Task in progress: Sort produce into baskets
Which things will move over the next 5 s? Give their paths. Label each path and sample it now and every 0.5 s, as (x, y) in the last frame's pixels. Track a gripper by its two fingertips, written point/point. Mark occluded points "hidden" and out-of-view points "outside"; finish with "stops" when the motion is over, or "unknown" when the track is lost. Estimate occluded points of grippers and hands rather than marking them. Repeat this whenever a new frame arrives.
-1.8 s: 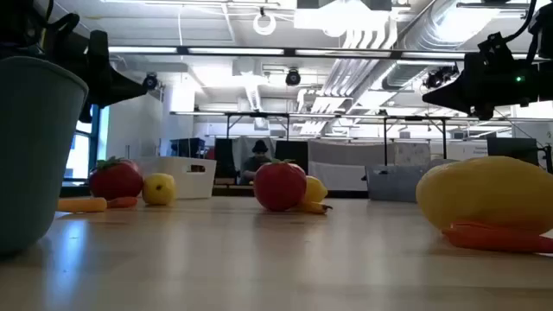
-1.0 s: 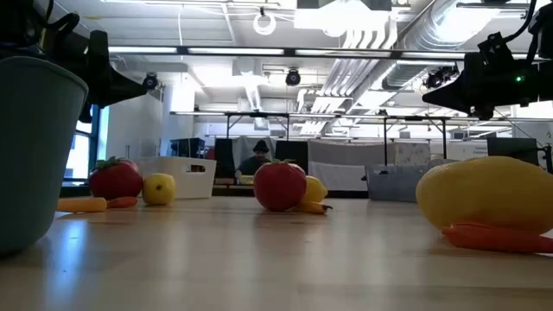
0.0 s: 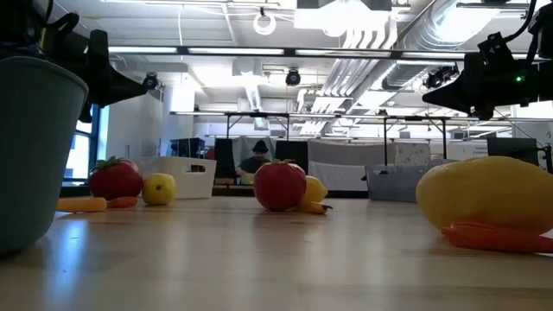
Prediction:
robot's left gripper: (147, 90)/(147, 90) (148, 89)/(148, 89) (158, 77)/(158, 77) (209, 43)/(209, 43) (237, 78)/(237, 78) (261, 152)/(266, 148) (275, 180)/(286, 174) (278, 198)/(290, 194) (279, 204)/(285, 203) (296, 174)/(300, 173) (283, 194)/(290, 196)

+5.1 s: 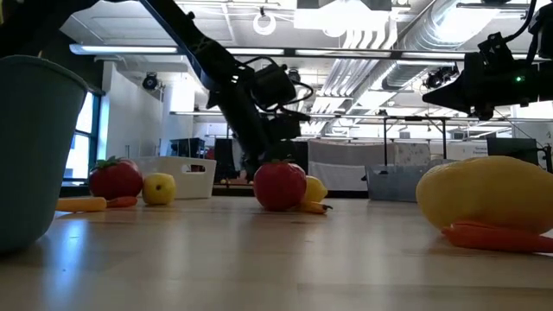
robot's left gripper: (283, 194)/(288, 196) (284, 201)/(285, 201) (343, 135)/(344, 135) (395, 132)/(395, 132) (399, 150)/(399, 150) (391, 154)/(400, 147) (410, 115)/(410, 115) (433, 120)/(433, 120) (415, 131)/(415, 131) (350, 104)/(350, 104) (268, 107)/(268, 107)
robot's right gripper: (423, 101)/(423, 101) (423, 101)/(423, 101) (423, 101)/(423, 101) (423, 101)/(423, 101) (423, 101)/(423, 101) (423, 101)/(423, 101) (423, 101)/(423, 101) (423, 101)/(423, 101) (423, 100)/(423, 100) (425, 83)/(425, 83) (422, 91)/(422, 92)

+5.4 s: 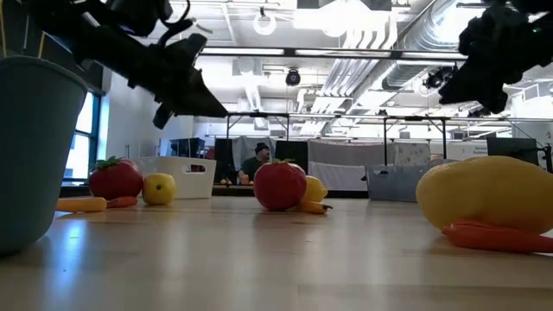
small pale yellow vegetable: hidden hidden hidden hidden hidden hidden hidden (404, 169) (413, 195) stops
robot's left gripper: (227, 113)/(227, 113) (222, 107)/(222, 107) (227, 95)/(227, 95) (227, 96)/(227, 96) (227, 96)/(227, 96) (226, 97)/(226, 97) (225, 99)/(225, 99) (224, 100)/(224, 100) (218, 111)/(218, 111) (206, 120)/(206, 120) (168, 92)/(168, 92)
robot's right gripper: (441, 99)/(442, 107) (453, 139)/(463, 148) (471, 182)/(487, 183) (477, 214)/(493, 209) (471, 220)/(486, 216) (423, 191)/(426, 192) (363, 140)/(365, 140) (400, 171)/(402, 171) (407, 179)/(420, 180) (343, 143)/(344, 144) (312, 109)/(313, 112)

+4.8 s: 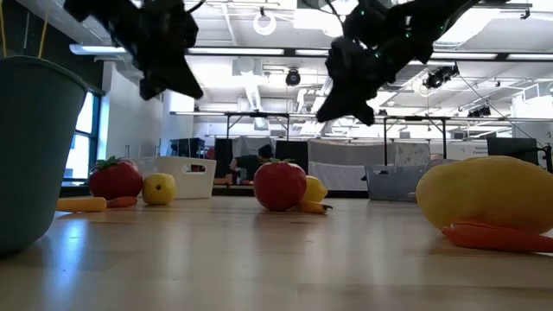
light orange carrot: (76, 205) (76, 205) (76, 205) (76, 205) (80, 196) (85, 187) hidden hidden hidden hidden hidden
green plastic basket: (19, 154) (19, 154) (19, 154) (16, 143) (11, 140) stops
robot's left gripper: (201, 96)/(201, 96) (100, 93)/(100, 93) (40, 158)/(48, 152) (44, 215)/(56, 212) (52, 215)/(52, 215) (97, 147)/(97, 147) (227, 13)/(227, 13) outside outside outside (276, 2)/(276, 2)
robot's right gripper: (316, 118)/(317, 121) (312, 111)/(313, 114) (312, 114)/(313, 116) (311, 113)/(312, 116) (310, 112)/(311, 115) (297, 91)/(299, 95) outside outside outside outside/(273, 16) outside/(296, 28)

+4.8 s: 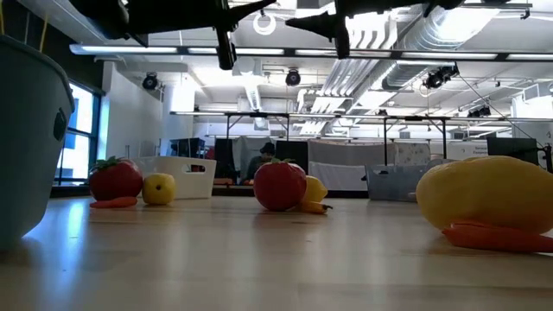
light orange carrot: hidden hidden (279, 4) (290, 9) (295, 11) (344, 62) (398, 133) (409, 162) (415, 167) hidden hidden
robot's left gripper: outside (276, 5)/(276, 5) (280, 15)/(280, 15) (296, 17)/(296, 17) (295, 26)/(295, 24) (277, 48)/(275, 37) (202, 39)/(200, 33) outside outside outside outside
robot's right gripper: outside/(285, 24) outside/(294, 25) outside/(285, 21) (282, 3)/(285, 25) (282, 7)/(283, 9) (337, 53)/(337, 53) (393, 139)/(393, 139) (401, 169)/(401, 169) (406, 170)/(406, 170) (406, 186)/(407, 186) (401, 187)/(401, 187)

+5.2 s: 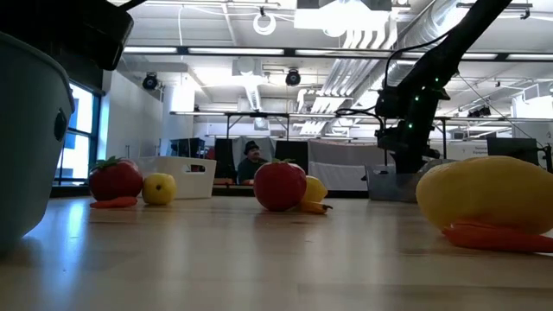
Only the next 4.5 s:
green plastic basket: (9, 143) (12, 146) (16, 150) stops
robot's left gripper: outside (23, 159)/(23, 159) (13, 155)/(13, 155) (17, 81)/(17, 81) (60, 27)/(60, 27) (134, 85)/(134, 85) (229, 76)/(229, 76) (233, 77)/(233, 77) (256, 89)/(256, 89) (265, 92)/(265, 92)
robot's right gripper: (400, 187)/(401, 187) (392, 184)/(392, 184) (393, 189)/(397, 189) (392, 171)/(399, 172) (377, 135)/(378, 136) (347, 116)/(347, 116) (331, 93)/(331, 93) (331, 73)/(331, 74) (349, 74)/(358, 88) (346, 99)/(359, 114)

